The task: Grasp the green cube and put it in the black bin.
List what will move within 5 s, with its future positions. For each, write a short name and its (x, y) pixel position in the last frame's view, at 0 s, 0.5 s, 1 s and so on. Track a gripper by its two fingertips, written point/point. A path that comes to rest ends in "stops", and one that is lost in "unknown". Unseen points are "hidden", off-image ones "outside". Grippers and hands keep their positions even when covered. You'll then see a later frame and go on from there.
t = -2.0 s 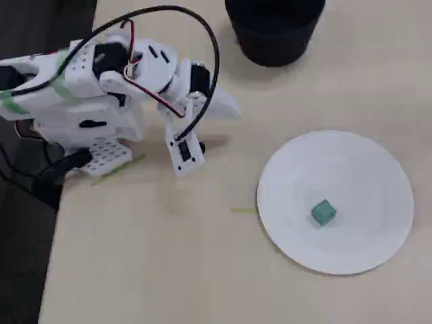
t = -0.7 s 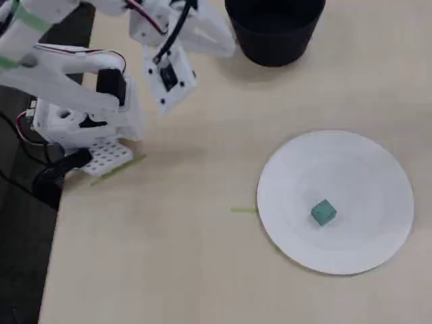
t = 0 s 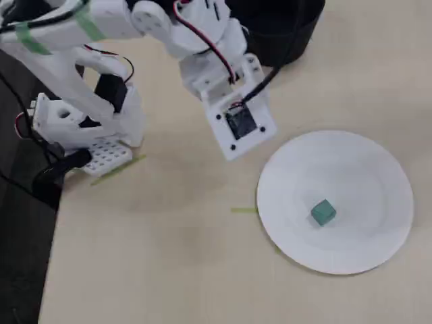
green cube: (324, 213) (324, 213) (324, 213) (324, 213) (324, 213) (324, 213) (324, 214) (325, 215) (326, 214) (330, 203) (339, 167)
white robot gripper: (255, 115)/(262, 109) (286, 166)/(295, 158) (299, 192)/(323, 168) (306, 208)/(332, 185) (313, 218)/(340, 196) (312, 219)/(340, 197) (314, 223)/(341, 202) (317, 222)/(343, 202) (320, 221)/(339, 207) (324, 211)/(340, 198) (336, 178)/(354, 168)

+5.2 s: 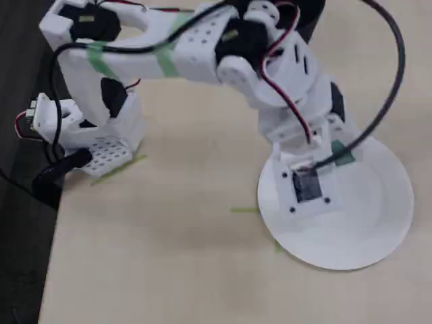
green cube: (342, 153) (317, 63) hidden hidden (292, 22) hidden hidden hidden hidden hidden hidden
white robot gripper: (340, 164)/(359, 155) (316, 74)/(336, 64) outside outside outside outside (238, 87)/(241, 83) (233, 107)/(235, 104) (230, 119)/(232, 117) stops

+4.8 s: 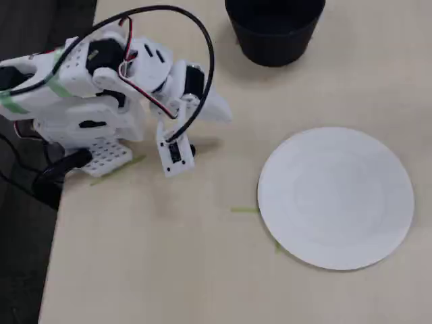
white robot gripper: (230, 122)/(232, 119) (231, 121)/(233, 118) (232, 120)/(234, 117) (217, 129)/(220, 125) (203, 139)/(207, 132) (200, 141)/(203, 135) (200, 142)/(203, 136) (200, 142)/(203, 136) (218, 127)/(224, 117) (233, 115)/(239, 105) (237, 112)/(241, 105)

